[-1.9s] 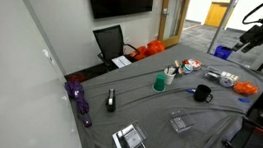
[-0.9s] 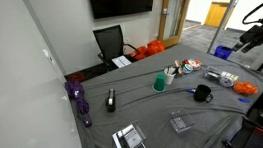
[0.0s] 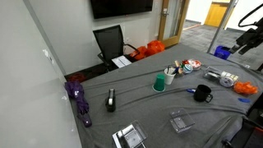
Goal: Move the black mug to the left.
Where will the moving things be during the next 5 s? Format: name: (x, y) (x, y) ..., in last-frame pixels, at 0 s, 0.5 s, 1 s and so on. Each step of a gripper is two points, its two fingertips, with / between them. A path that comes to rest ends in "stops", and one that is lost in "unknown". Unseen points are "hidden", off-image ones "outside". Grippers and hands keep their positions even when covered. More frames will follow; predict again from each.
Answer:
gripper: (240, 52)/(232, 52) (235, 62)/(227, 63) (234, 68)/(226, 70) (233, 69)/(225, 71) (225, 76)/(216, 80) (219, 85)/(209, 89) (215, 90)/(207, 96) (214, 93)/(206, 98) (212, 94)/(204, 99) stops

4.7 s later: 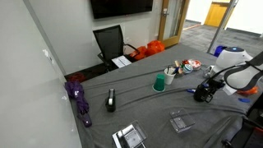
black mug: (203, 94) (203, 94) (203, 94) (203, 94) (202, 94) (199, 93) (193, 92) (188, 91) (185, 91) (181, 90) (174, 91)
gripper: (211, 93)/(203, 99) (212, 96)/(204, 101) (210, 97)/(202, 102) (209, 100)/(204, 104) (207, 102)/(205, 103) (205, 102)/(204, 103) (197, 100)/(196, 101) (193, 98)/(192, 99) (194, 99)/(192, 100) (189, 99)/(188, 100) (179, 97)/(178, 99)

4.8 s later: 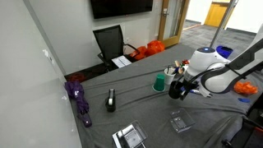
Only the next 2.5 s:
black mug: (177, 90) (170, 92) (163, 94) stops
gripper: (183, 98)/(181, 99) (173, 97)/(172, 99) (169, 99)/(169, 101) (170, 100)/(169, 102) (173, 91)/(172, 99) (175, 86)/(174, 96)

